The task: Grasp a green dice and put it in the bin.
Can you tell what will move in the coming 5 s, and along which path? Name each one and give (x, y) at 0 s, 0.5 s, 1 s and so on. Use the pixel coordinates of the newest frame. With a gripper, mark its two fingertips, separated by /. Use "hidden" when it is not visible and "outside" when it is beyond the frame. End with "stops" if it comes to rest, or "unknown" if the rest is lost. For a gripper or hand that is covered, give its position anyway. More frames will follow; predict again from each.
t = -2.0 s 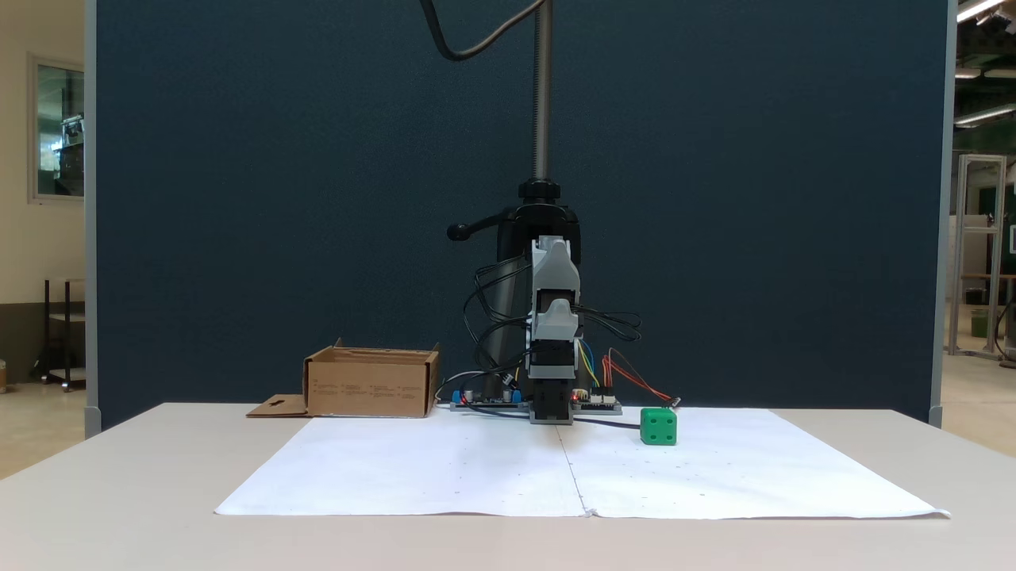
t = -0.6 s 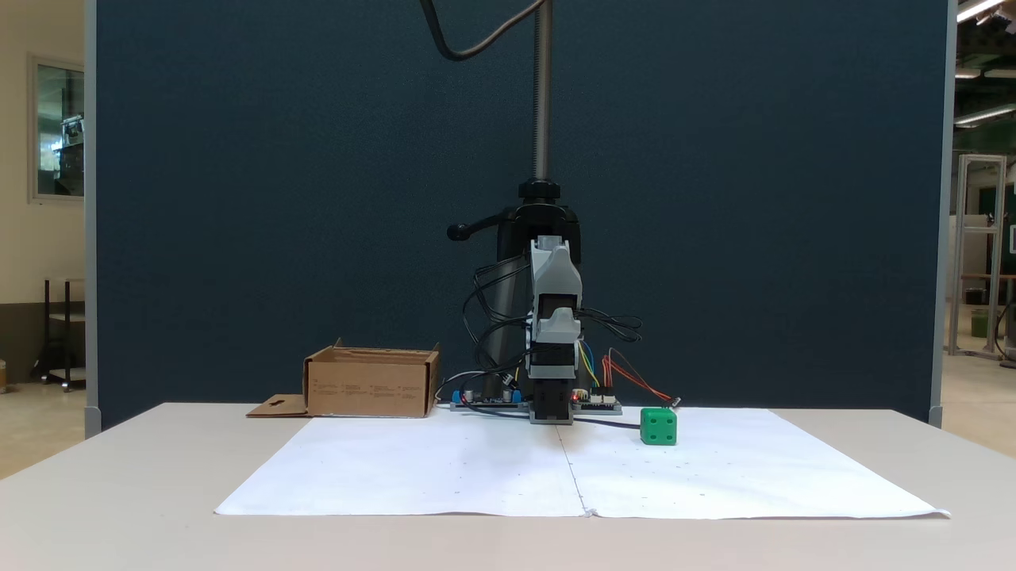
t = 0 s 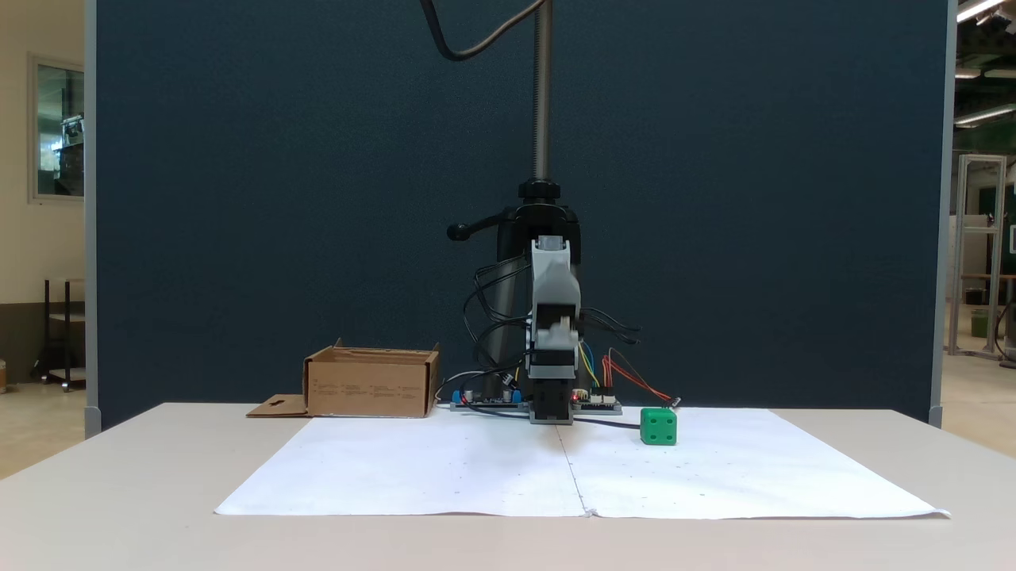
gray robot gripper: (564, 324)/(559, 268) (572, 328)/(567, 304) (575, 310)/(570, 303) (567, 298)/(569, 287) (593, 314)/(602, 301) (618, 316)/(630, 302) (630, 324)/(633, 315) (650, 328)/(657, 317) (658, 350)/(672, 341) (631, 374)/(635, 372) (634, 372)/(638, 370)

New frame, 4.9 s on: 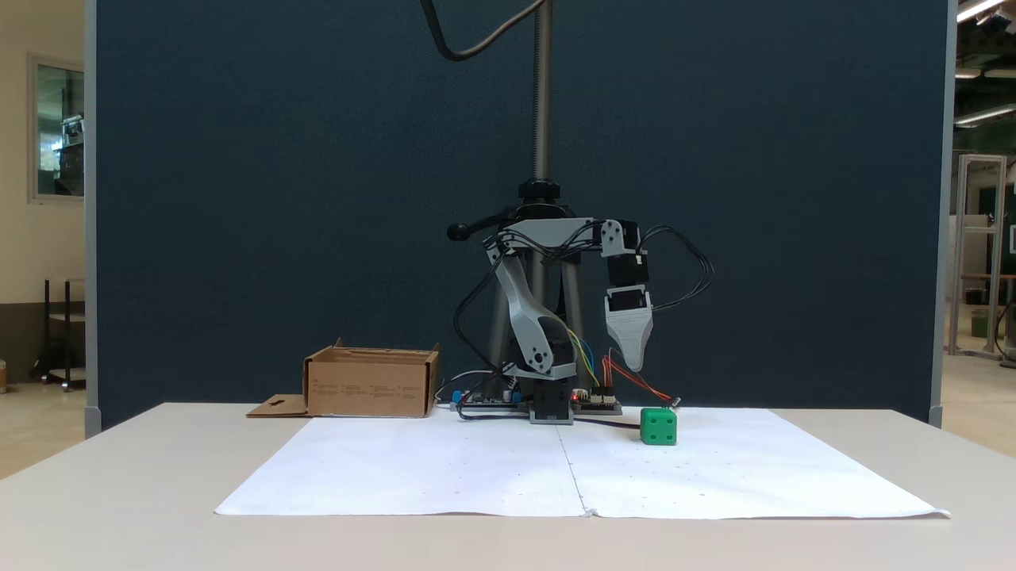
green dice: (659, 425) (659, 425) (659, 425) (659, 425) (659, 425) (659, 425) (659, 425) (657, 425) (656, 424) (678, 351) (540, 335)
gray robot gripper: (632, 371)/(637, 370) (641, 375)/(644, 374) (644, 381)/(647, 380) (645, 387)/(648, 387) (648, 401)/(651, 404) (651, 404)/(654, 406) (651, 424)/(654, 427) (654, 436)/(656, 443) (652, 436)/(654, 441) (673, 365)/(676, 366) (542, 353)/(526, 347)

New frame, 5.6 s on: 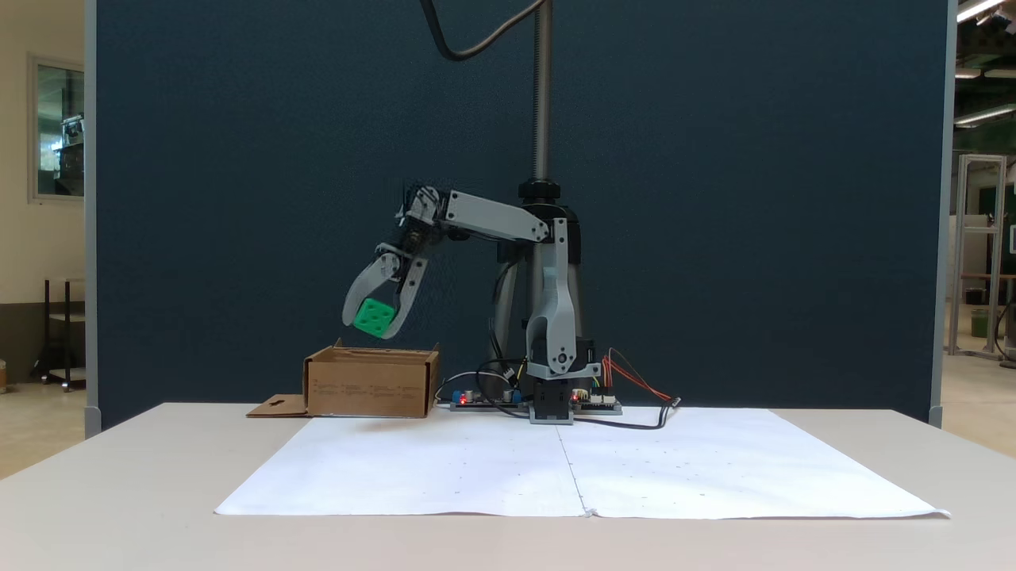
gray robot gripper: (386, 338)/(346, 324) (397, 339)/(359, 328) (409, 337)/(368, 321) (423, 330)/(373, 300) (533, 319)/(510, 270) (569, 262)/(560, 193) (561, 294)/(553, 220) (556, 374)/(549, 300) (557, 365)/(551, 296) (559, 332)/(553, 269) (562, 299)/(555, 242)

